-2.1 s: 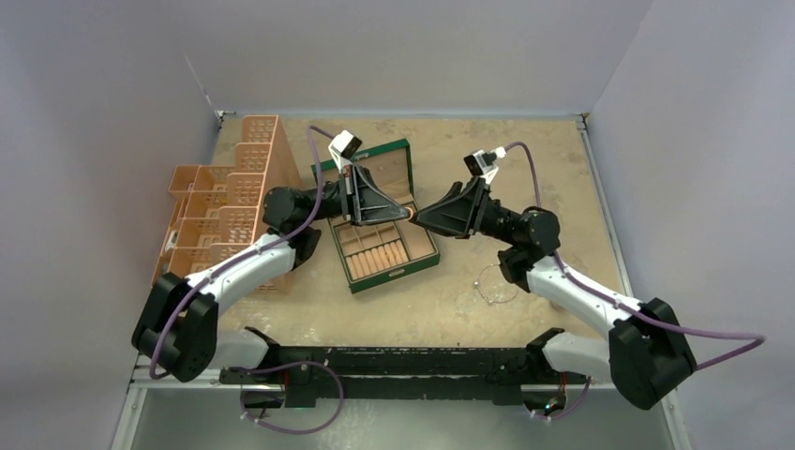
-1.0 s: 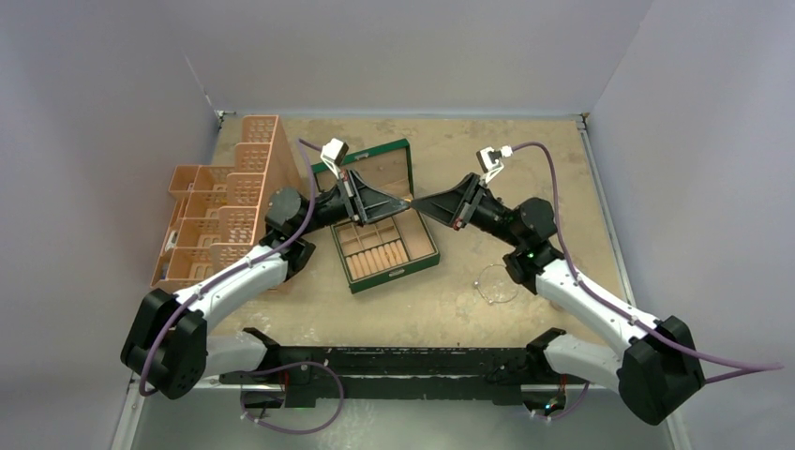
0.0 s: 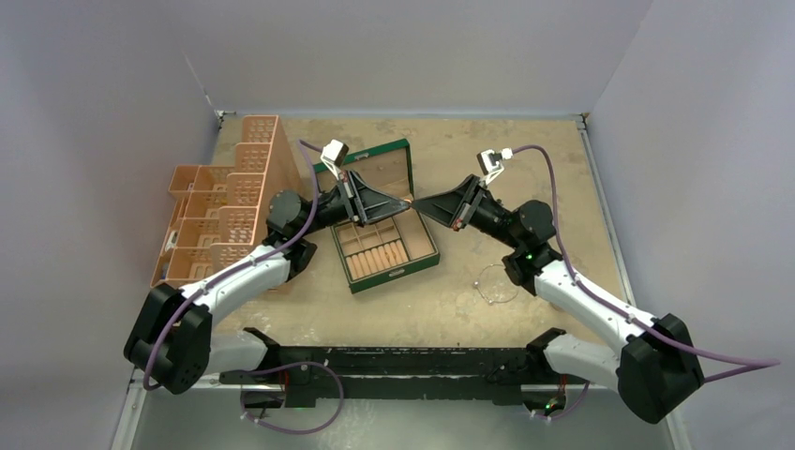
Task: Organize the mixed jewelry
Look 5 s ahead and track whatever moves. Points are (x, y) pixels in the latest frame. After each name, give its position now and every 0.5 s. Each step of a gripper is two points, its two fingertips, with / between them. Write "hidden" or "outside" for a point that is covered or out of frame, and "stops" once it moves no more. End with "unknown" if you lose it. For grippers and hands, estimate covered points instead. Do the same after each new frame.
robot's left gripper: (408, 203)/(408, 203) (408, 203)/(407, 202) (372, 208)/(382, 202) (332, 204)/(356, 201) (315, 203)/(342, 200) stops
robot's right gripper: (411, 202)/(411, 202) (409, 199)/(409, 199) (397, 199)/(397, 199) (374, 244)/(374, 244) (383, 255)/(383, 255) stops

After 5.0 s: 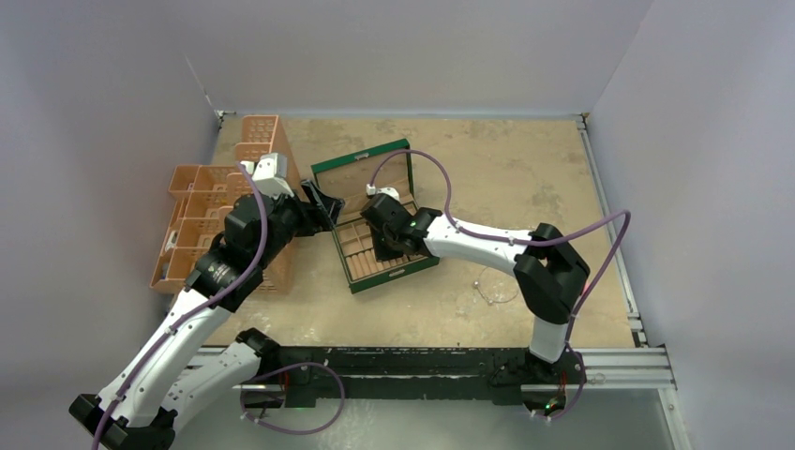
thin silver hoop bracelet: (497, 285) (497, 285) (497, 285) (497, 285) (496, 282) (491, 277) (486, 272) stops
robot's left gripper: (315, 203)/(342, 200) (315, 203)/(342, 201) (330, 209)/(358, 211) (336, 212)/(364, 216) (332, 210)/(360, 213) stops
robot's right gripper: (380, 255)/(380, 255) (379, 236)/(387, 235) (462, 231)/(479, 241) (475, 267)/(490, 279) (465, 279)/(482, 289) (469, 281)/(473, 283) (459, 265)/(464, 267) (459, 266)/(473, 269) (458, 270)/(471, 271) stops

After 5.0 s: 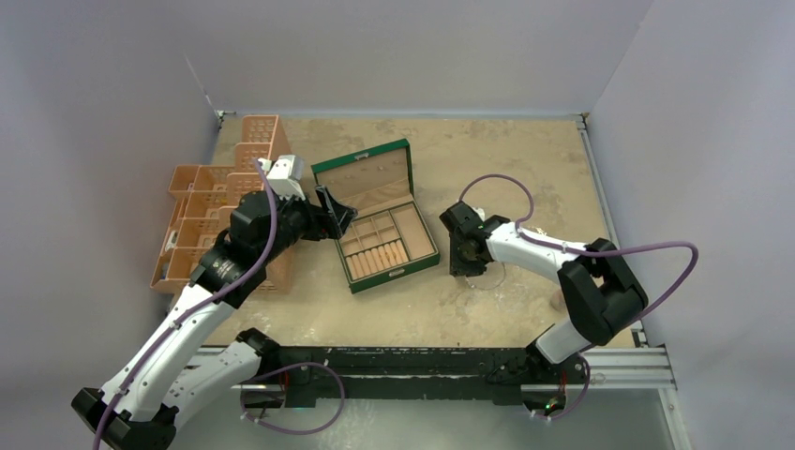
thin silver hoop bracelet: (486, 271) (485, 273) (482, 273) (471, 252) (450, 204) (426, 190) (397, 201) (390, 210) (391, 204) (388, 197) (382, 192)
robot's left gripper: (326, 208)/(355, 210) (326, 208)/(355, 210) (326, 208)/(355, 210) (349, 215)/(374, 215) (364, 194)/(388, 187) (375, 169)/(392, 163) (376, 187)/(393, 183) (379, 199)/(388, 197) (384, 197)/(385, 197) (379, 193)/(379, 193) (364, 186)/(365, 186)
robot's right gripper: (456, 273)/(466, 274) (459, 275)/(468, 276) (461, 274)/(461, 274) (457, 245)/(457, 245) (439, 200)/(439, 200) (409, 207)/(409, 207) (387, 222)/(387, 222) (380, 225)/(380, 225) (378, 226)/(378, 225) (375, 219)/(388, 205) (394, 192)/(411, 189)

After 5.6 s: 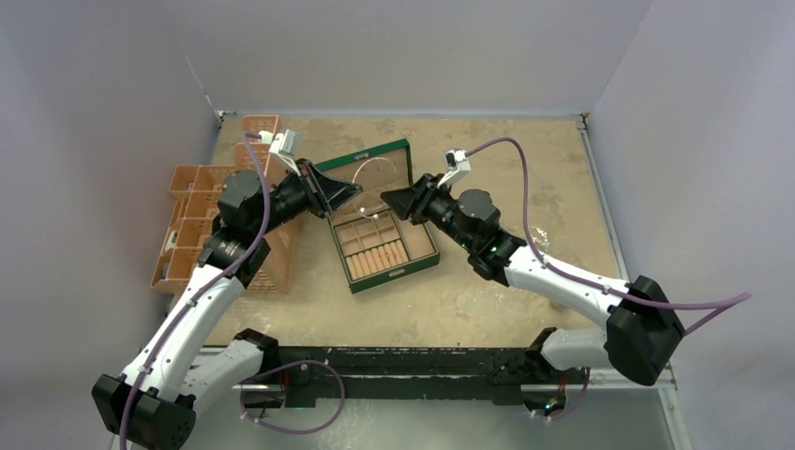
thin silver hoop bracelet: (375, 186) (371, 187) (364, 192) (354, 195) (345, 191) (345, 188) (348, 189) (348, 188) (349, 188) (351, 188) (354, 181)
robot's left gripper: (360, 186)/(361, 186) (357, 184)/(358, 184) (337, 192)/(352, 190) (300, 204)/(325, 196) stops
robot's right gripper: (382, 193)/(390, 192) (379, 192)/(381, 192) (379, 191)/(379, 191) (369, 192)/(369, 192) (361, 192)/(361, 192) (360, 187)/(360, 187) (365, 190)/(365, 190) (365, 190)/(365, 190) (369, 186)/(370, 186) (372, 181)/(372, 181) (371, 177)/(371, 177)

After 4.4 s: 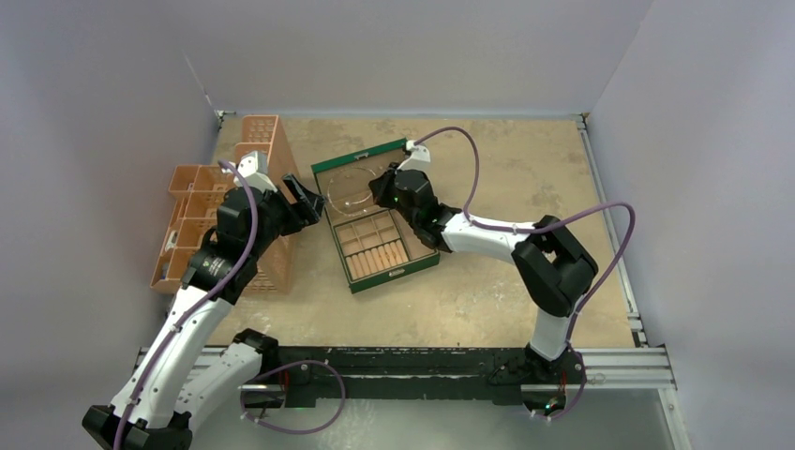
robot's left gripper: (298, 206)/(324, 198) (299, 206)/(324, 198) (299, 207)/(324, 198) (318, 208)/(341, 195) (321, 192)/(339, 181) (325, 193)/(335, 186) (325, 193)/(331, 189) (325, 194)/(331, 190) (326, 192)/(329, 190) (324, 193)/(329, 189) (319, 192)/(328, 184)

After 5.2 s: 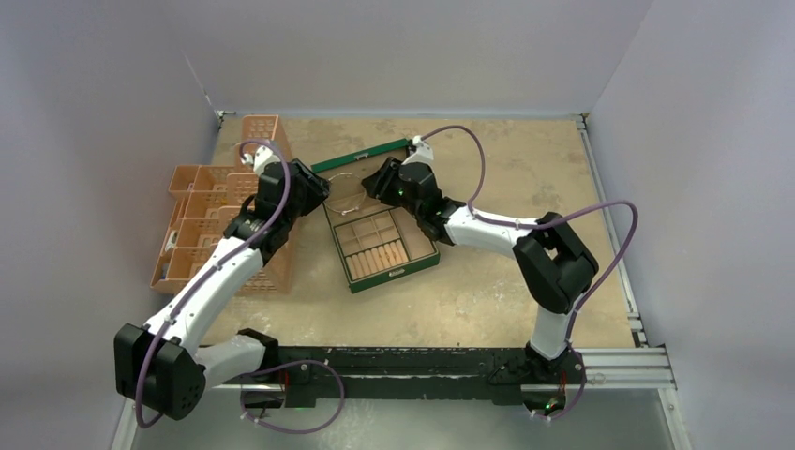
robot's left gripper: (316, 190)/(327, 182) (312, 192)/(324, 183) (312, 193)/(324, 184) (312, 193)/(324, 184) (312, 193)/(324, 184) (312, 193)/(324, 184) (312, 193)/(324, 184) (310, 190)/(326, 180) (312, 192)/(339, 184) (324, 192)/(347, 187) (332, 190)/(351, 188)
robot's right gripper: (364, 181)/(376, 184) (359, 181)/(369, 181) (362, 181)/(364, 181) (366, 178)/(366, 178) (371, 174)/(371, 174) (365, 176)/(365, 176) (364, 180)/(367, 180) (363, 182)/(377, 183) (385, 183)/(395, 192) (380, 182)/(390, 193) (372, 188)/(380, 196)

